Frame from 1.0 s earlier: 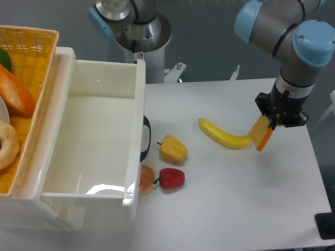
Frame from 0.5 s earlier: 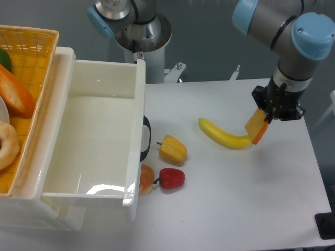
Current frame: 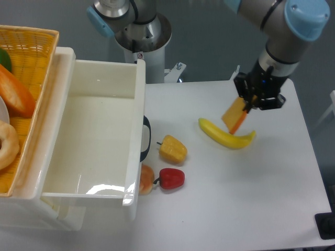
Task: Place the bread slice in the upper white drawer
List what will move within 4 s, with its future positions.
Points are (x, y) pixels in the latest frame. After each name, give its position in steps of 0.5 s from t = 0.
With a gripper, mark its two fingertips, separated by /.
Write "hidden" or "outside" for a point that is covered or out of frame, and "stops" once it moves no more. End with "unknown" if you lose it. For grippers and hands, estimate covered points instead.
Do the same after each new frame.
bread slice: (236, 115) (200, 105) (170, 108) (144, 114) (118, 139) (92, 164) (90, 167) stops
gripper: (249, 111)/(249, 111) (215, 98)/(215, 98) (182, 103)/(182, 103) (159, 107)/(159, 107) (139, 129)/(121, 118) (137, 136)/(105, 114) (175, 135)/(145, 118) (226, 129)/(199, 111) (268, 121)/(244, 103)

